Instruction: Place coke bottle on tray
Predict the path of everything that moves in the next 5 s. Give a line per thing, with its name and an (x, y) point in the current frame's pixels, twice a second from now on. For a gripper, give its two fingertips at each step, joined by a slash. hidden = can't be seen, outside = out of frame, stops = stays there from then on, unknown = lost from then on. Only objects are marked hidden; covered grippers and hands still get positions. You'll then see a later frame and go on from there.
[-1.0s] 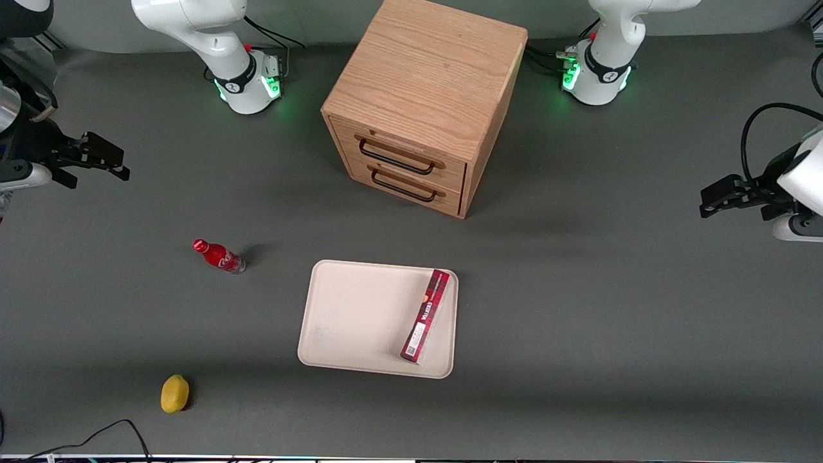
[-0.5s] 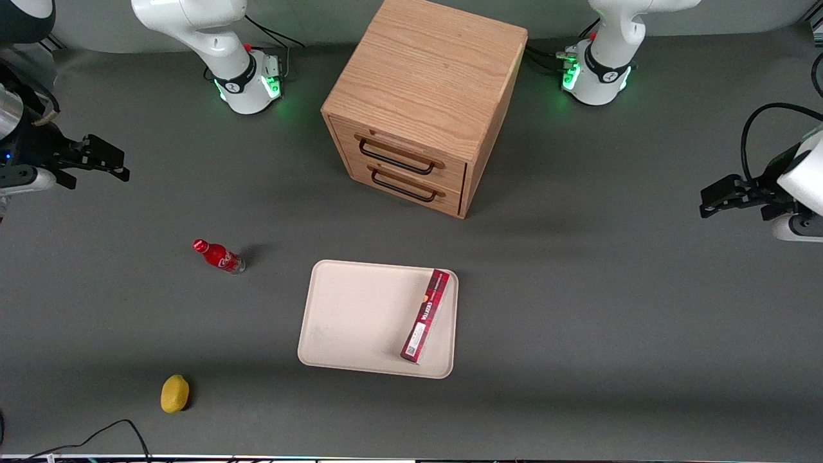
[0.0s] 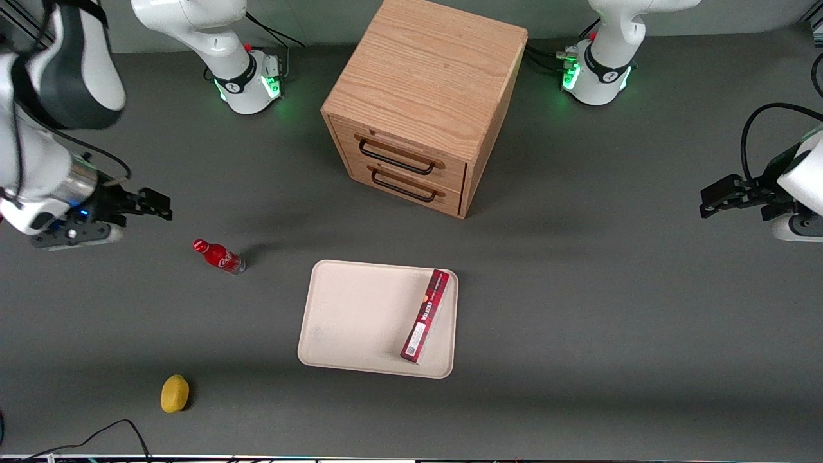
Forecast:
red coke bottle: (220, 257) (220, 257) (220, 257) (220, 257) (215, 247) (166, 206) (174, 218) (253, 278) (291, 306) (320, 329) (320, 329)
gripper: (126, 222)/(168, 216) (176, 248)/(214, 241) (188, 253)/(222, 247) (194, 250)/(218, 245) (196, 241)/(209, 239) (127, 186)/(142, 183) (122, 201)/(139, 200) (270, 291)/(284, 293) (295, 321)/(308, 324) (301, 322)/(317, 326) (243, 287)/(285, 294)

